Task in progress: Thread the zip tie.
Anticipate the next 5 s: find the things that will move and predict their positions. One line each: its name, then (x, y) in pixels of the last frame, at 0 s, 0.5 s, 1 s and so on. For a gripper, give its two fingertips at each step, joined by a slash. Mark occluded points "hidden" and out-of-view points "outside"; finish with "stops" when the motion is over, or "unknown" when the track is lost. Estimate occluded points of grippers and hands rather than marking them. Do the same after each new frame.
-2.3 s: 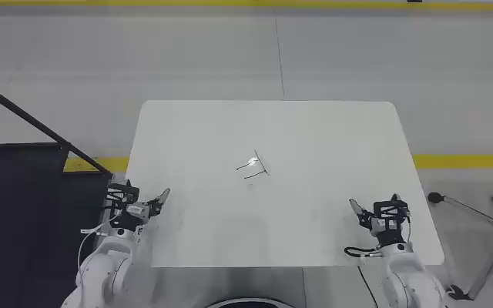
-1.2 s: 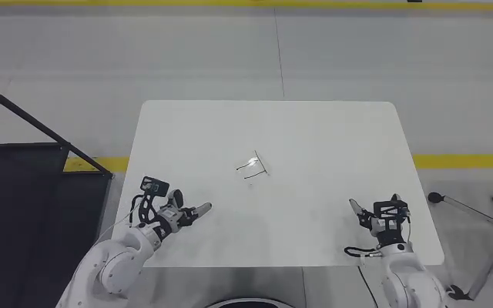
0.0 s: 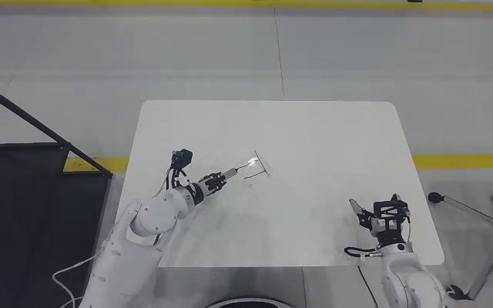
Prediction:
black zip tie: (247, 164) (247, 164) (247, 164) (247, 164) (247, 164) (247, 164) (244, 166) (239, 169) (234, 172) (237, 175) (245, 182)
robot's left gripper: (210, 183)/(237, 169) (214, 181)/(235, 164) (223, 174)/(239, 159) (229, 171)/(241, 160) (234, 169)/(241, 163) (236, 167)/(239, 164) (238, 165)/(238, 165) (231, 170)/(231, 170) (219, 174)/(219, 174) (221, 173)/(221, 173) (232, 185)/(232, 185)
robot's right gripper: (348, 201)/(397, 196) (348, 201)/(397, 196) (348, 201)/(397, 196) (348, 201)/(397, 196) (348, 201)/(397, 196) (348, 201)/(397, 196) (348, 201)/(397, 196) (348, 201)/(397, 196) (348, 201)/(397, 196) (323, 206)/(362, 192) (288, 213)/(309, 189)

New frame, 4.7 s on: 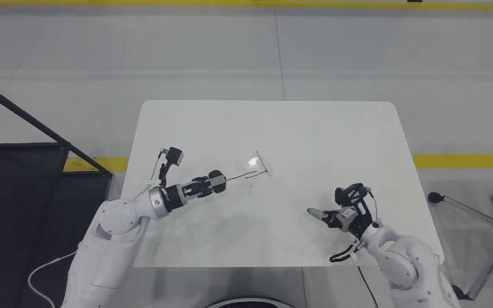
black zip tie: (241, 176) (247, 187) (250, 193) (252, 198) (254, 200) (255, 202) (255, 203) (256, 202) (261, 196) (266, 185) (265, 174)
robot's left gripper: (226, 177)/(226, 177) (233, 188)/(233, 188) (235, 190)/(235, 190) (239, 197)/(239, 197) (241, 197)/(241, 198) (241, 200)/(241, 200) (241, 200)/(241, 200) (242, 200)/(242, 201) (235, 185)/(233, 187) (227, 180)/(226, 180) (234, 174)/(236, 185)
robot's right gripper: (307, 211)/(338, 190) (283, 217)/(296, 189) (281, 220)/(291, 191) (280, 204)/(273, 193) (267, 203)/(263, 199) (265, 201)/(263, 198) (263, 201)/(263, 200) (264, 201)/(263, 201) (268, 194)/(268, 194) (275, 190)/(275, 190) (275, 176)/(275, 176)

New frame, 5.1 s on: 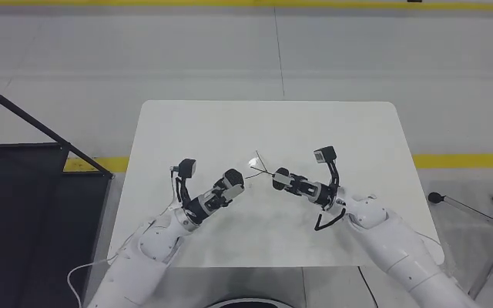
black zip tie: (265, 172) (264, 172) (261, 173) (260, 172) (260, 172) (260, 172) (260, 172) (260, 172) (258, 171) (252, 170) (241, 168)
robot's left gripper: (238, 173)/(241, 188) (243, 170)/(245, 190) (248, 165)/(254, 184) (255, 166)/(260, 176) (257, 166)/(260, 173) (259, 167)/(262, 172) (260, 167)/(262, 171) (259, 167)/(260, 169) (259, 167)/(259, 167) (248, 164)/(248, 165) (218, 165)/(218, 165)
robot's right gripper: (273, 174)/(273, 174) (271, 175)/(271, 175) (268, 175)/(268, 175) (268, 174)/(268, 174) (267, 174)/(267, 174) (267, 174)/(267, 174) (267, 173)/(267, 173) (267, 173)/(267, 173) (267, 173)/(267, 173) (277, 173)/(278, 169) (273, 174)/(282, 166)

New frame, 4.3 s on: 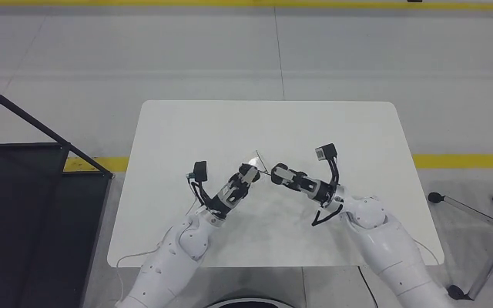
black zip tie: (257, 170) (245, 169) (234, 167) (224, 166) (220, 165) (212, 162) (204, 159) (197, 156) stops
robot's left gripper: (255, 166)/(255, 166) (226, 162)/(226, 163) (222, 162)/(222, 162) (222, 163)/(222, 163) (212, 153)/(213, 153) (196, 152)/(196, 152) stops
robot's right gripper: (276, 169)/(272, 169) (273, 174)/(282, 166) (261, 180)/(280, 165) (247, 201)/(281, 170) (242, 205)/(276, 172) (231, 193)/(256, 167) (236, 182)/(250, 168) (240, 180)/(249, 170) (245, 175)/(245, 174) (245, 174)/(246, 173) (245, 169)/(245, 169)

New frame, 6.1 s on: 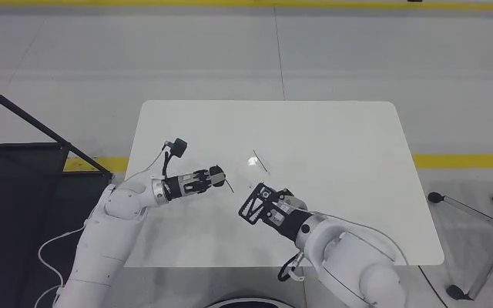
black zip tie: (225, 179) (232, 184) (239, 189) (244, 194) (246, 197) stops
robot's left gripper: (226, 174)/(226, 174) (241, 185)/(241, 185) (245, 188)/(245, 188) (247, 192)/(247, 193) (248, 196)/(248, 196) stops
robot's right gripper: (258, 193)/(258, 193) (247, 201)/(247, 200) (253, 207)/(253, 206) (249, 213)/(249, 212) (253, 215)/(253, 214) (252, 213)/(252, 213) (251, 209)/(251, 209) (251, 207)/(251, 206) (252, 204)/(252, 203) (253, 198)/(253, 198) (255, 189)/(255, 189)

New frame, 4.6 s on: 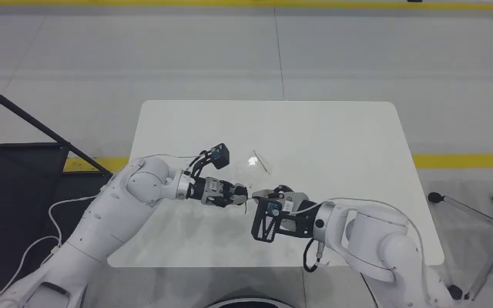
black zip tie: (246, 199) (248, 192) (250, 188) (250, 185) (251, 185) (250, 190) (247, 197) (247, 193) (248, 187) (251, 184) (253, 182)
robot's right gripper: (253, 197)/(253, 196) (257, 187)/(257, 187) (259, 180)/(260, 180) (258, 180)/(258, 180) (250, 191)/(250, 191) (247, 202)/(247, 201) (243, 214)/(243, 213) (244, 205)/(244, 204) (250, 188)/(250, 188) (257, 179)/(257, 178) (250, 191)/(251, 190)

